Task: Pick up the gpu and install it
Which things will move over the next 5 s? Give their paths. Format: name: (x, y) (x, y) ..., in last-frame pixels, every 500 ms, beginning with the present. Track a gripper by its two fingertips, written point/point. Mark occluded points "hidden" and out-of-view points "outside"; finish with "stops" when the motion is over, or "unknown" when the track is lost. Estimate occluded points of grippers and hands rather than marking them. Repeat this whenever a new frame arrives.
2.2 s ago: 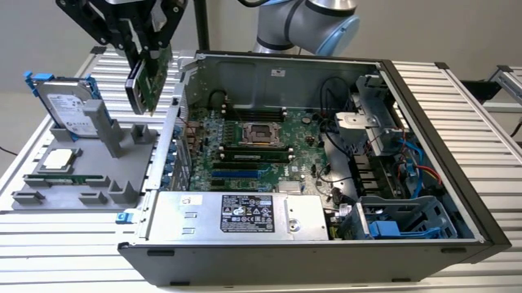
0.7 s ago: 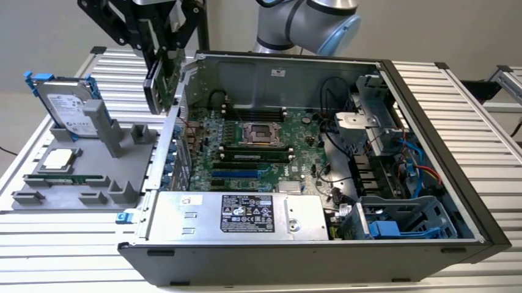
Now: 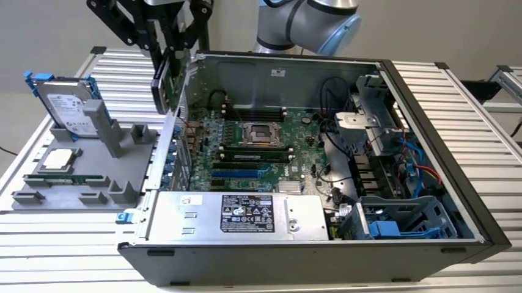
graphics card: (171, 74) (175, 74) (180, 74) (184, 74) (188, 74) (192, 74) (196, 73) (200, 73) (204, 73) (208, 73) (212, 73)
gripper: (169, 73)/(169, 73) (174, 73)/(174, 73) (179, 73)/(179, 73) (184, 73)/(184, 73) (189, 73)/(189, 73) (193, 73)/(193, 73) (197, 73)/(197, 73) (201, 73)/(201, 73) (205, 73)/(205, 73) (208, 73)/(208, 73) (212, 73)/(212, 73)

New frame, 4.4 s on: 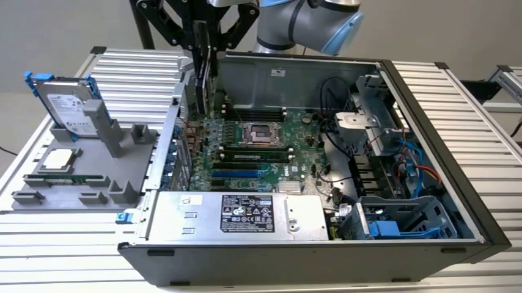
graphics card: (207, 73) (211, 73) (215, 73) (218, 73) (222, 73) (227, 73) (231, 73) (236, 73) (241, 73) (246, 72) (251, 72)
gripper: (208, 73)/(208, 73) (211, 73)/(211, 73) (215, 73)/(215, 73) (219, 73)/(219, 73) (223, 73)/(223, 73) (227, 73)/(227, 73) (232, 73)/(232, 73) (236, 73)/(236, 73) (241, 73)/(241, 73) (246, 73)/(246, 73) (251, 73)/(251, 73)

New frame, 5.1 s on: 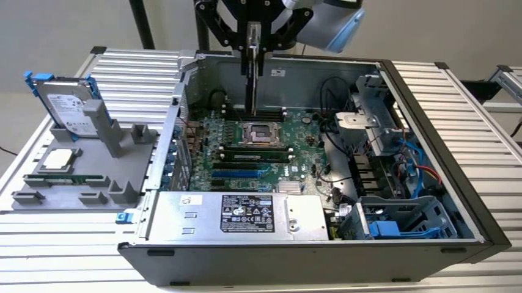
graphics card: (252, 72) (257, 72) (262, 72) (266, 72) (270, 72) stops
gripper: (252, 73)/(252, 73) (257, 73)/(257, 73) (261, 73)/(261, 73) (265, 73)/(265, 73) stops

